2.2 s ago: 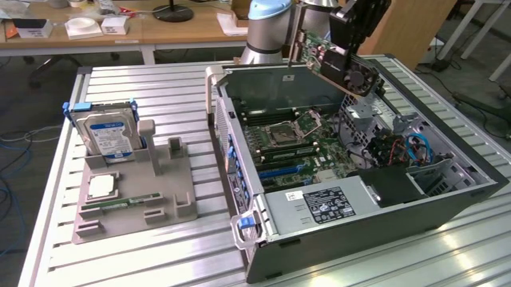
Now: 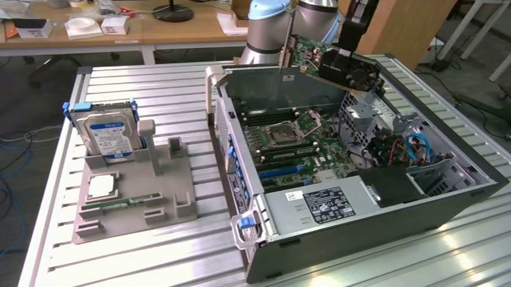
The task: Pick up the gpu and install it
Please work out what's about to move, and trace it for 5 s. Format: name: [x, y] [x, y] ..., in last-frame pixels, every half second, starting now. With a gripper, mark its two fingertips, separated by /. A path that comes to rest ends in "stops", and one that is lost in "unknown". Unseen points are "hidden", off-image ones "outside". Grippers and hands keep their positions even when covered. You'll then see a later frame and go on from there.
graphics card: [331, 64] [330, 64] [329, 65] [328, 65] [327, 65] [327, 65] [326, 65] [326, 66] [325, 67] [324, 68] [323, 70]

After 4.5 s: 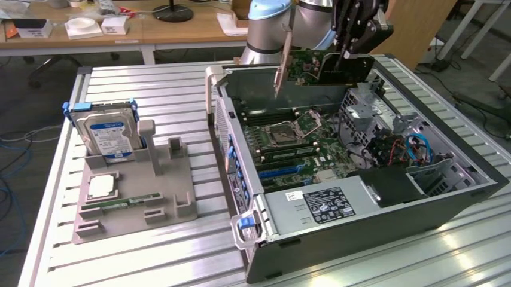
graphics card: [324, 68] [323, 70] [322, 73] [321, 75] [320, 77] [320, 78] [319, 79] [318, 81] [316, 84] [315, 87] [314, 89]
gripper: [335, 66]/[339, 71] [334, 67]/[339, 73] [333, 70]/[338, 75] [332, 73]/[337, 78] [332, 74]/[336, 79] [332, 74]/[336, 80] [331, 75]/[336, 81] [329, 76]/[333, 82] [328, 80]/[332, 86] [327, 82]/[332, 88] [326, 86]/[330, 92]

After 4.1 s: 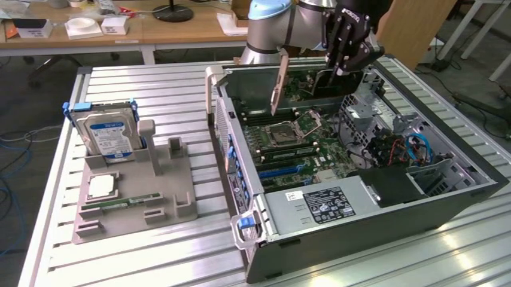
graphics card: [316, 84] [315, 87] [314, 90] [313, 93] [312, 95] [312, 95] [311, 96] [311, 97] [310, 99] [309, 101] [308, 103]
gripper: [327, 80]/[332, 86] [327, 83]/[331, 89] [325, 87]/[330, 93] [324, 89]/[329, 95] [324, 91]/[329, 96] [324, 91]/[328, 97] [324, 92]/[328, 98] [323, 93]/[328, 99] [323, 95]/[327, 101] stops

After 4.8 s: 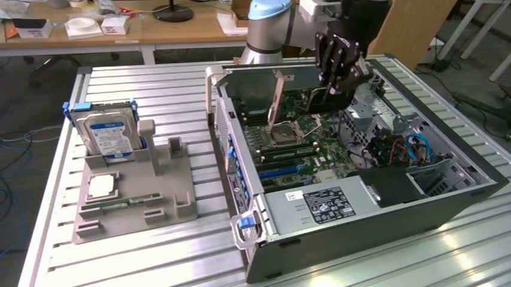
graphics card: [309, 102] [307, 105] [305, 109] [304, 112] [302, 116] [300, 119] [299, 120] [299, 121] [298, 122] [296, 124] [294, 125]
gripper: [322, 97]/[326, 103] [321, 100]/[325, 105] [320, 102]/[324, 108] [318, 106]/[322, 112] [316, 110]/[320, 116] [314, 114]/[318, 120] [313, 116]/[317, 122] [313, 116]/[317, 122] [312, 118]/[316, 124] stops

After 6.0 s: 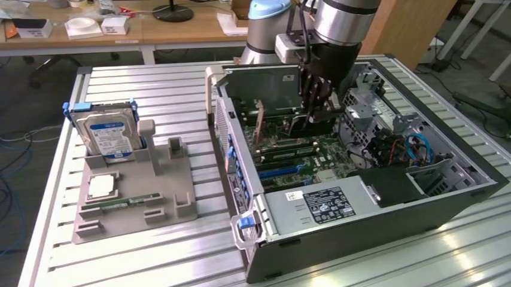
graphics card: [291, 128] [290, 130] [288, 133] [288, 134] [286, 137] [285, 140] [283, 142] [282, 144] [281, 145] stops
gripper: [304, 123]/[307, 129] [303, 126]/[306, 132] [302, 129]/[305, 135] [302, 130]/[305, 136] [301, 133]/[304, 138] [299, 135]/[302, 141] [296, 137]/[299, 143] [296, 140]/[299, 145] [295, 141]/[298, 147] stops

